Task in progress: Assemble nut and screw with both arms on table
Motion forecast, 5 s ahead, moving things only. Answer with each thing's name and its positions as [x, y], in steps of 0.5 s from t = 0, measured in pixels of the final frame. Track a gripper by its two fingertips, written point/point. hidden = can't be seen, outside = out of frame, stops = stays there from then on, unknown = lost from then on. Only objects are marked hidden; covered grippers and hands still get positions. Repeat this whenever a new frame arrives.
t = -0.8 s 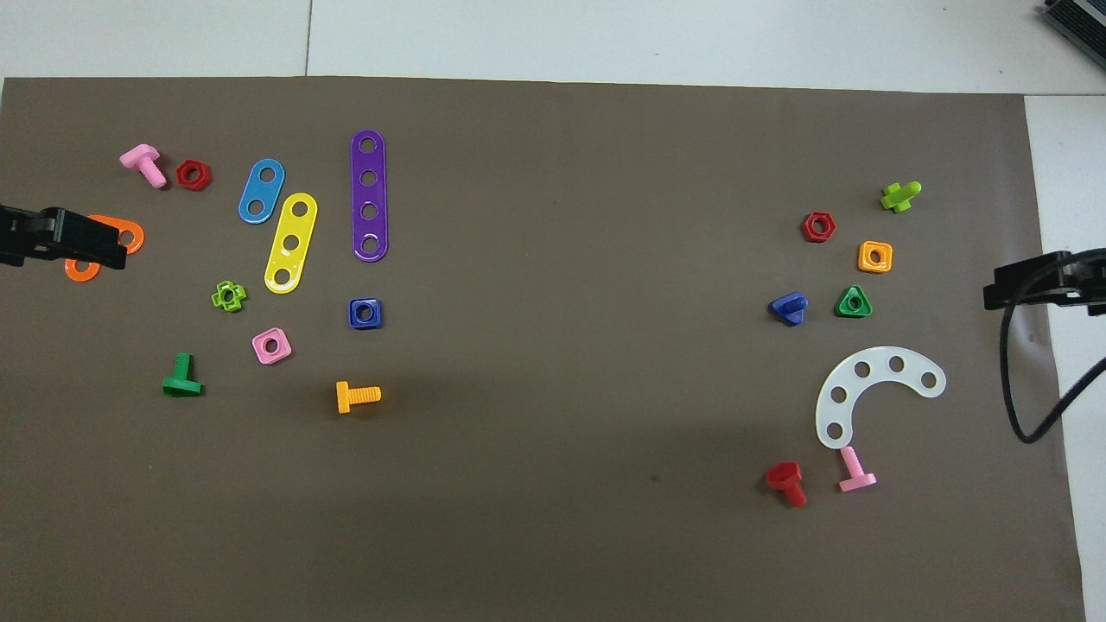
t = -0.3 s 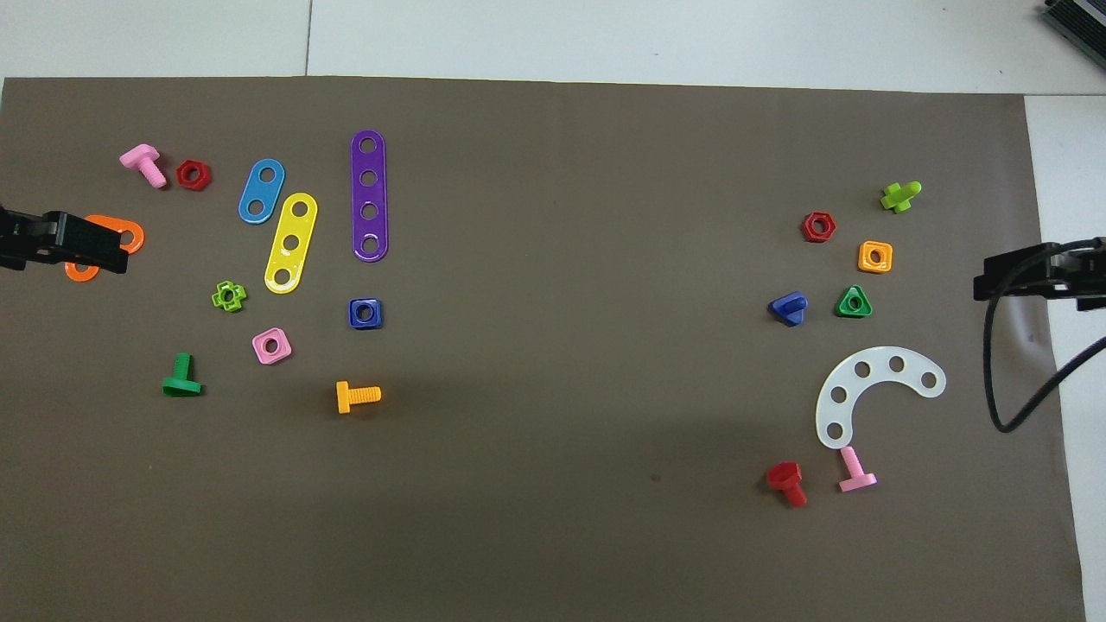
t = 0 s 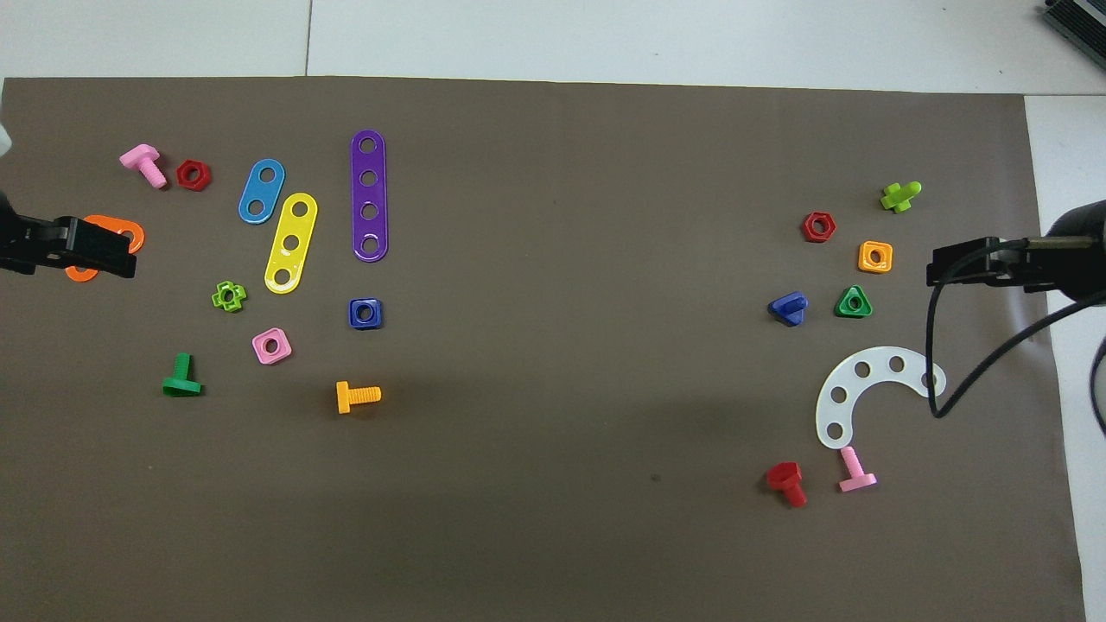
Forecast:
blue screw: [788, 309] [788, 309] [788, 309] [788, 309] [762, 293] [733, 275] hidden hidden hidden [520, 278] [520, 278]
blue square nut: [365, 313] [365, 313] [365, 313] [365, 313] [365, 313] [365, 313] [363, 311] [361, 298] [386, 274] [459, 263] [509, 262]
robot's left gripper: [122, 263]/[26, 261] [248, 264]/[167, 264] [326, 288]/[262, 294] [380, 285]/[326, 295] [382, 293]/[333, 301] [381, 303]/[342, 308] [376, 309]/[347, 311] [372, 294]/[342, 295] [395, 267]/[364, 268] [487, 256]/[456, 259] [521, 253]/[490, 257]
robot's right gripper: [1027, 279]/[935, 274] [875, 286]/[807, 293] [829, 291]/[775, 304] [803, 304]/[786, 309] [793, 296]/[781, 299] [663, 259]/[649, 259] [556, 275]/[543, 275] [529, 276]/[515, 276] [561, 274]/[502, 271] [740, 220]/[668, 212] [946, 233]/[867, 219]

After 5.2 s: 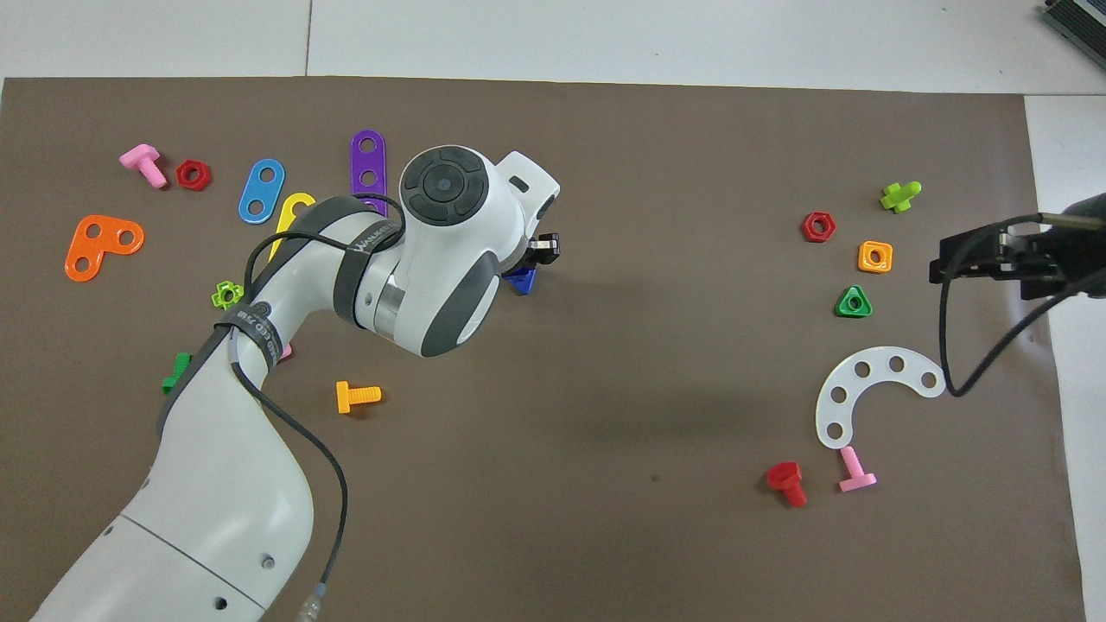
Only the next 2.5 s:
robot's left gripper: [529, 258]/[498, 262] [534, 266]/[504, 270] [536, 271]/[507, 275] [539, 260]/[480, 268] [382, 227]/[311, 232] [194, 274]/[121, 273]
robot's right gripper: [1022, 285]/[935, 270] outside/[1016, 305] [1090, 313]/[995, 304] [1087, 307]/[989, 300] stops

